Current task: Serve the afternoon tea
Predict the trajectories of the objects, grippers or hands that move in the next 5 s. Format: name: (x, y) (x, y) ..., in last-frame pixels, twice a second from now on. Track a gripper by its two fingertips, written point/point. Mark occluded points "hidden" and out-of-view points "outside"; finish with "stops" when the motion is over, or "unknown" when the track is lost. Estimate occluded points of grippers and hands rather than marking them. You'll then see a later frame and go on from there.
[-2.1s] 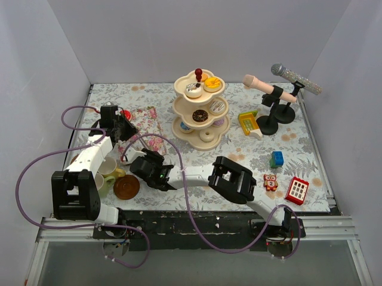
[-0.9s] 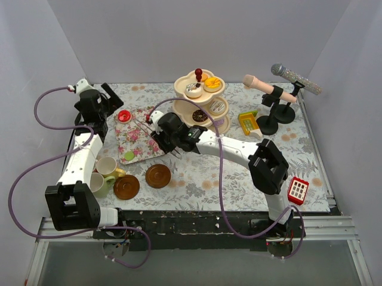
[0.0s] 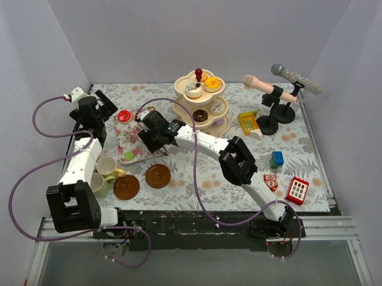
red donut: (124, 116) (124, 116) (124, 116) (124, 116) (126, 116) (132, 118) (133, 122) (134, 123) (133, 122) (137, 122) (144, 121)
green macaron: (129, 156) (129, 156) (129, 156) (129, 156) (133, 156) (143, 156) (144, 161) (145, 163) (145, 163) (143, 163) (139, 161)
floral tray: (140, 135) (140, 135) (140, 135) (140, 135) (143, 135) (150, 135) (152, 140) (153, 141) (153, 142) (152, 142) (147, 140)
metal tongs: (150, 138) (149, 136) (149, 131) (148, 129) (149, 134) (153, 135) (155, 143) (154, 143) (152, 138) (155, 138) (161, 138)
robot's left gripper: (92, 117)/(109, 103) (94, 117)/(111, 103) (109, 132)/(118, 122) (111, 136)/(119, 130) (120, 134)/(121, 134) (127, 137)/(128, 137) (128, 142)/(129, 142) (130, 143)/(131, 142) (130, 143)/(131, 143) (129, 144)/(130, 143) (120, 141)/(121, 140)
robot's right gripper: (150, 149)/(157, 143) (148, 146)/(155, 140) (153, 144)/(160, 139) (148, 139)/(155, 135) (150, 141)/(156, 136) (154, 143)/(161, 139) (157, 152)/(164, 146) (154, 151)/(161, 146) (152, 148)/(159, 143) (158, 149)/(164, 145) (162, 143)/(168, 139)

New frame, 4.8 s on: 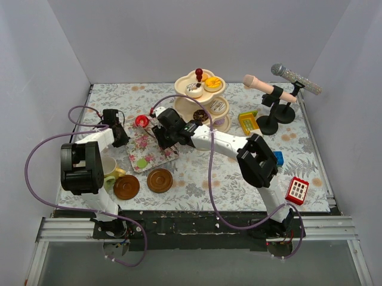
red donut: (141, 122) (147, 120) (159, 117) (173, 114) (182, 109) (186, 105) stops
floral tray: (150, 142) (143, 136) stops
metal tongs: (158, 138) (165, 138) (181, 137) (193, 133) (200, 129) (201, 124) (201, 122) (201, 121) (201, 120) (201, 121) (194, 132)
robot's left gripper: (124, 144)/(125, 143) (117, 140)/(118, 139) (114, 141)/(119, 137) (108, 137)/(121, 129) (106, 135)/(120, 126) (106, 135)/(121, 125) (106, 135)/(121, 125) (105, 135)/(121, 125) (106, 135)/(121, 125) (105, 134)/(121, 124) (104, 130)/(120, 120)
robot's right gripper: (160, 144)/(166, 140) (167, 146)/(173, 141) (183, 145)/(189, 141) (200, 142)/(207, 138) (202, 137)/(209, 134) (202, 129)/(209, 126) (202, 128)/(209, 125) (201, 127)/(209, 123) (200, 126)/(210, 122) (199, 127)/(208, 123) (199, 133)/(206, 128)

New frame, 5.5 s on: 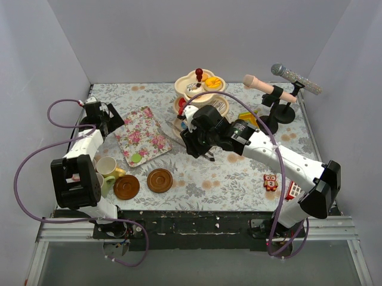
green macaron: (136, 158) (136, 158) (136, 158) (136, 158) (136, 158) (137, 158) (138, 157) (138, 157) (138, 157) (139, 154) (145, 139)
metal tongs: (188, 142) (168, 157) (155, 160) (154, 161) (154, 162) (154, 162) (154, 162) (153, 160) (153, 161) (155, 158) (161, 146)
robot's right gripper: (187, 152)/(194, 145) (168, 167)/(173, 161) (157, 167)/(162, 161) (158, 170)/(163, 164) (155, 170)/(161, 163) (158, 171)/(164, 165) (157, 169)/(163, 162) (155, 167)/(161, 160) (156, 168)/(162, 162) (158, 166)/(163, 162) (162, 151)/(167, 147)

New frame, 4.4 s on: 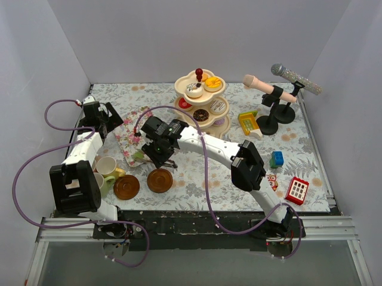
green macaron: (138, 156) (143, 141) (153, 132) (172, 115) (177, 102) (181, 88) (183, 79) (184, 80) (184, 83) stops
metal tongs: (154, 160) (159, 147) (171, 142) (191, 130) (195, 117) (199, 105) (201, 96) (200, 95) (200, 95) (199, 96) (198, 111)
robot's right gripper: (158, 167)/(162, 162) (162, 154)/(166, 150) (173, 149)/(178, 144) (192, 137)/(197, 133) (199, 119)/(205, 115) (202, 108)/(209, 104) (200, 103)/(206, 99) (200, 103)/(206, 100) (198, 104)/(208, 99) (195, 102)/(202, 98) (191, 109)/(197, 104)

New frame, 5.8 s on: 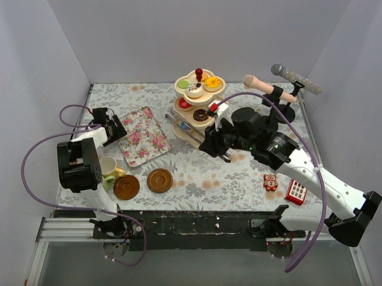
metal tongs: (197, 136) (193, 138) (191, 141) (174, 144) (147, 144) (123, 142) (116, 141) (111, 143) (109, 144) stops
robot's left gripper: (112, 141)/(124, 134) (116, 134)/(127, 129) (125, 127)/(136, 123) (110, 116)/(126, 105) (89, 102)/(106, 87) (92, 109)/(109, 95) (92, 111)/(109, 97) (93, 114)/(110, 100) stops
robot's right gripper: (199, 147)/(204, 142) (195, 149)/(199, 144) (195, 151)/(199, 147) (176, 155)/(181, 152) (137, 148)/(142, 145) (124, 150)/(128, 148) (117, 151)/(120, 149) (110, 151)/(114, 149) (110, 152)/(114, 150) (108, 152)/(116, 147) (106, 151)/(117, 146)

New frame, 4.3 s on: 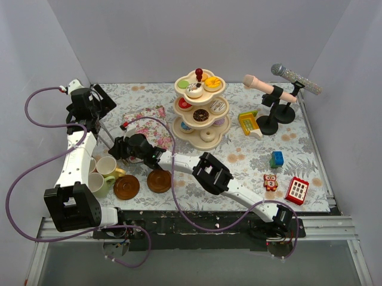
brown wooden saucer: (160, 181) (160, 181) (160, 181) (160, 181) (160, 181) (160, 181) (160, 181) (160, 181) (160, 181) (160, 181) (178, 170)
robot's left gripper: (93, 114)/(110, 101) (93, 114)/(110, 101) (92, 114)/(110, 101) (91, 113)/(109, 100) (90, 102)/(109, 91) (101, 111)/(120, 102) (104, 110)/(123, 101) stops
robot's right gripper: (109, 151)/(115, 148) (107, 152)/(116, 147) (106, 151)/(116, 146) (106, 151)/(116, 144) (121, 145)/(131, 137) (169, 162)/(177, 155) (164, 175)/(172, 168) (163, 180)/(172, 171) (164, 179)/(172, 171) (161, 176)/(169, 169) (183, 165)/(190, 161)

